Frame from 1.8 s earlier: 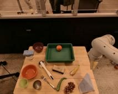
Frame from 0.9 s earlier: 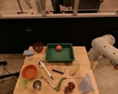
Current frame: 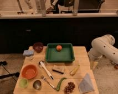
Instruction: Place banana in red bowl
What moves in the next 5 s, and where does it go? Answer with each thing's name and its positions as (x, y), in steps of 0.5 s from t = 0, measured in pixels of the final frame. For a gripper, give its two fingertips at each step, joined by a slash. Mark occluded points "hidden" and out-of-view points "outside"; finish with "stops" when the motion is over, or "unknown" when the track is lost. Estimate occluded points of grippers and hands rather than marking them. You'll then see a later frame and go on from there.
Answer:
robot's right gripper: (91, 68)/(88, 55) (91, 68)/(88, 55) (90, 68)/(84, 55) (86, 70)/(80, 57) (82, 73)/(75, 61) (82, 73)/(75, 61) (82, 74)/(75, 63) (83, 76)/(75, 65) (82, 75)/(74, 65) (82, 74)/(73, 65) (80, 73)/(74, 68)

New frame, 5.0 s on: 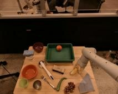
yellow banana: (75, 71) (75, 71) (73, 71) (71, 69) (65, 69) (61, 69) (61, 69) (59, 67) (54, 65) (49, 65) (43, 66)
robot's right gripper: (80, 73)/(74, 68) (77, 71)/(76, 70) (76, 70)/(76, 69) (74, 67)/(73, 67) (68, 67)/(67, 66) (63, 66)/(62, 66) (63, 66)/(62, 66) (60, 64)/(59, 64) (57, 62)/(56, 62) (50, 62)/(49, 62) (45, 62)/(44, 62)

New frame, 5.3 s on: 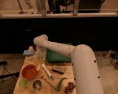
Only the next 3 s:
yellow banana: (39, 66) (36, 68) (33, 68) (32, 69) (31, 69) (31, 70) (31, 71)
robot's right gripper: (41, 63)/(40, 63) (37, 65)/(36, 65) (35, 66)/(34, 65) (33, 66)/(32, 65) (34, 66)/(30, 66) (38, 66)/(26, 65) (38, 66)/(25, 65)

